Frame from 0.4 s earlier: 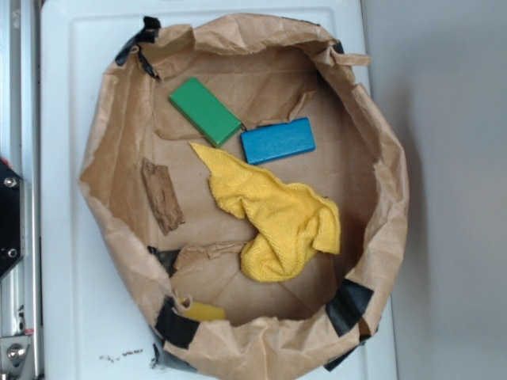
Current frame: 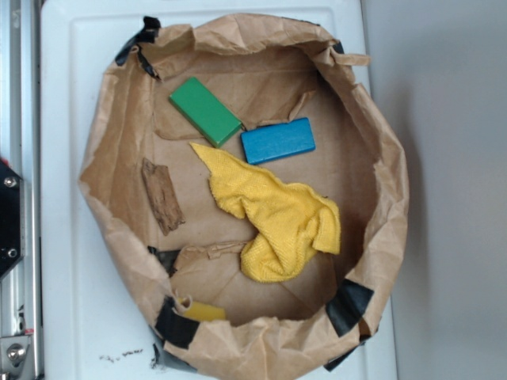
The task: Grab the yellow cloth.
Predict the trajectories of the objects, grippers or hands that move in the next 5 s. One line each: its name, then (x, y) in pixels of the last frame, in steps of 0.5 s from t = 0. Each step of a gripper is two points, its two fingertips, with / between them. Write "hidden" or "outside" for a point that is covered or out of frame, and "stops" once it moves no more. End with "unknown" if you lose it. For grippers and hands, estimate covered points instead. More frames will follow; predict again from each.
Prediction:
yellow cloth: (274, 215) (274, 215) (274, 215) (274, 215) (274, 215) (255, 220) (265, 220) (271, 223) stops
black robot gripper: outside outside (178, 230)/(242, 230) (260, 219)/(310, 219) (273, 223)/(317, 223) (234, 228)/(266, 228) (238, 210)/(285, 210) (272, 189)/(323, 189) (300, 203)/(346, 203) (311, 213)/(346, 213) (314, 217)/(340, 217)

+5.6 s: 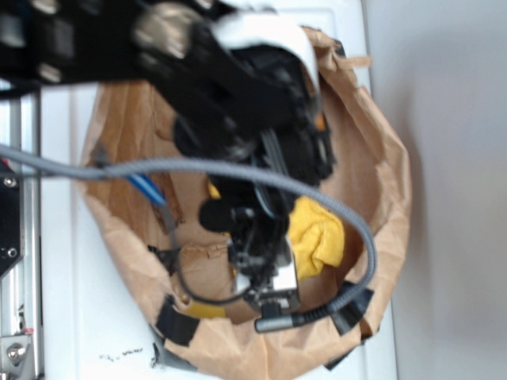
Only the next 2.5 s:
yellow cloth: (274, 223) (274, 223) (274, 223) (278, 226) (285, 234) (292, 242)
black robot gripper: (242, 188)/(297, 184) (236, 192)/(292, 186) (226, 212)/(277, 208) (256, 231)/(291, 230) (292, 237)/(312, 237) (295, 226)/(312, 226)

